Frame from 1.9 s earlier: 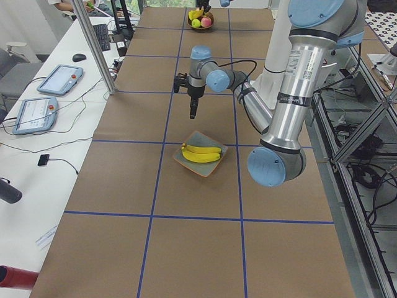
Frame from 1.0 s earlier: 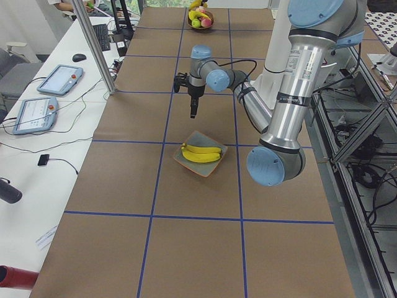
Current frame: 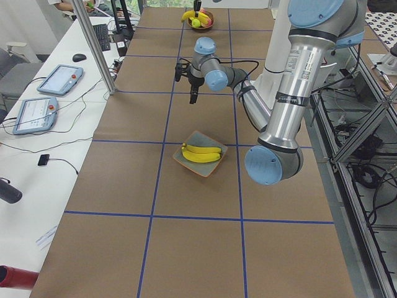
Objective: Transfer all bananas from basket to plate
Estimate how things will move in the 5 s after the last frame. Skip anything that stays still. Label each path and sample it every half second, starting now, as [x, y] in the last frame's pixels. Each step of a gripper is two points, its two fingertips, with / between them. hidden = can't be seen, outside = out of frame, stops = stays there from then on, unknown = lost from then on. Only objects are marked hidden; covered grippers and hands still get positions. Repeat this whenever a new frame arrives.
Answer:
curved yellow banana: [194, 16] [190, 31] [191, 44] [195, 54] [198, 58] [200, 59] [201, 60] [201, 60] [201, 63] [200, 71] [198, 81]
robot's left gripper: [191, 101]/[192, 87] [187, 90]/[189, 76] [190, 79]/[194, 65] [197, 73]/[203, 58] [205, 70]/[212, 56] [208, 69]/[215, 55] [209, 69]/[215, 54] [209, 68]/[215, 56] [211, 65]/[213, 59] [210, 71]/[211, 65] [205, 86]/[206, 81]
robot's right gripper: [195, 20]/[194, 20] [189, 38]/[190, 39] [193, 51]/[194, 52] [198, 55]/[198, 57] [201, 57]/[201, 58] [203, 58]/[203, 59] [204, 57]/[204, 59] [205, 58]/[205, 60] [205, 58]/[205, 60] [206, 50]/[205, 55] [201, 50]/[201, 54]

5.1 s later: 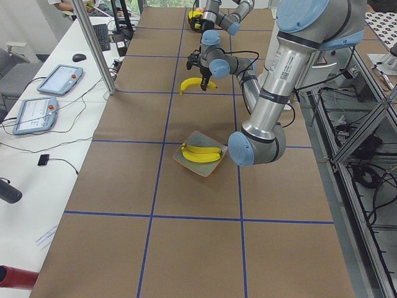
curved yellow banana: [197, 83] [198, 101] [198, 114] [198, 124] [198, 132] [198, 137] [200, 140] [202, 142] stops
robot's left gripper: [204, 89]/[206, 84] [204, 109]/[206, 106] [208, 123]/[210, 121] [207, 132]/[209, 131] [205, 138]/[208, 137] [206, 144]/[209, 143] [207, 144]/[210, 143] [209, 144]/[213, 144] [207, 138]/[214, 137] [204, 121]/[211, 118] [204, 112]/[210, 107]
robot's right gripper: [201, 50]/[201, 55] [201, 54]/[201, 57] [202, 56]/[202, 60] [203, 58]/[203, 61] [204, 59]/[204, 62] [204, 60]/[205, 63] [204, 59]/[204, 62] [205, 60]/[205, 63] [205, 60]/[205, 63] [204, 58]/[204, 60] [198, 48]/[199, 49]

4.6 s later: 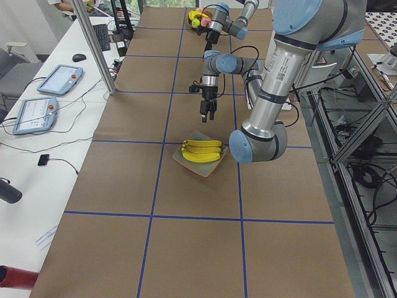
robot's left gripper: [204, 119]/[211, 116] [204, 112]/[210, 107] [204, 111]/[210, 105] [204, 111]/[209, 105] stops
robot's right gripper: [204, 57]/[204, 60] [197, 47]/[198, 47] [192, 32]/[192, 29] [189, 15]/[187, 11] [193, 13]/[188, 7] [198, 14]/[192, 8] [196, 15]/[191, 10] [197, 17]/[191, 12] [197, 18]/[192, 13] [195, 17]/[192, 15] [195, 11]/[192, 9]

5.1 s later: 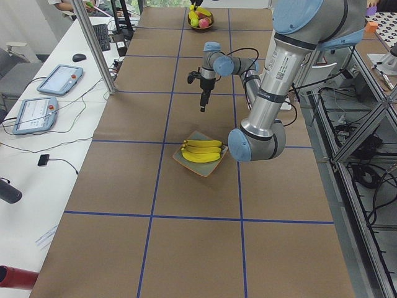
bright yellow banana: [202, 11] [195, 14] [188, 18] [184, 35] [183, 53] [191, 62] [196, 65] [200, 66] [203, 67] stops
robot's left gripper: [203, 112]/[206, 104] [203, 110]/[206, 103] [197, 103]/[201, 94] [193, 93]/[197, 83] [192, 86]/[197, 74] [199, 78]/[205, 64] [206, 76]/[212, 62] [211, 77]/[215, 63] [211, 77]/[216, 63] [211, 76]/[215, 63] [212, 72]/[214, 67]
robot's right gripper: [195, 11]/[192, 9] [191, 9]/[190, 7] [184, 17]/[183, 16] [178, 38]/[178, 37] [181, 58]/[181, 57] [189, 65]/[188, 65] [195, 67]/[194, 67] [197, 66]/[195, 66] [201, 68]/[198, 68] stops

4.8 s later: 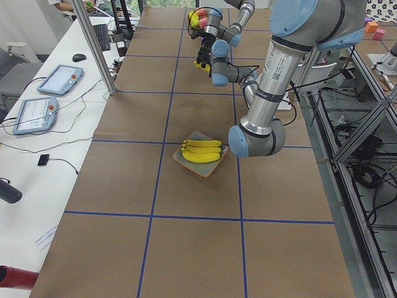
bright yellow banana: [205, 67] [204, 74] [204, 82] [199, 100] [190, 128] [191, 139] [194, 148] [197, 156] [199, 159] [201, 160] [203, 161]
robot's left gripper: [212, 74]/[214, 65] [212, 73]/[214, 67] [210, 81]/[211, 76] [203, 102]/[203, 97] [193, 135]/[194, 129] [191, 156]/[192, 150] [194, 162]/[194, 156] [200, 161]/[200, 156] [205, 166]/[205, 161] stops
robot's right gripper: [203, 67]/[200, 68] [205, 64]/[199, 66] [205, 59]/[199, 61] [202, 59]/[197, 59] [197, 55]/[194, 53] stops

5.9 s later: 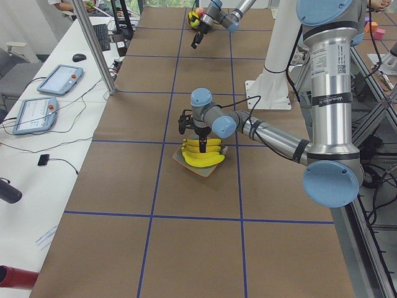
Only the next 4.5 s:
robot's left gripper: [202, 151]/[203, 136] [188, 155]/[192, 139] [174, 164]/[181, 148] [173, 171]/[179, 154] [174, 179]/[177, 161] [177, 186]/[181, 167] [178, 187]/[182, 168] [175, 194]/[180, 176] stops
robot's right gripper: [193, 45]/[191, 43] [189, 30]/[188, 26] [189, 19]/[187, 14] [194, 13]/[192, 8] [197, 13]/[195, 8] [199, 11]/[197, 6] stops

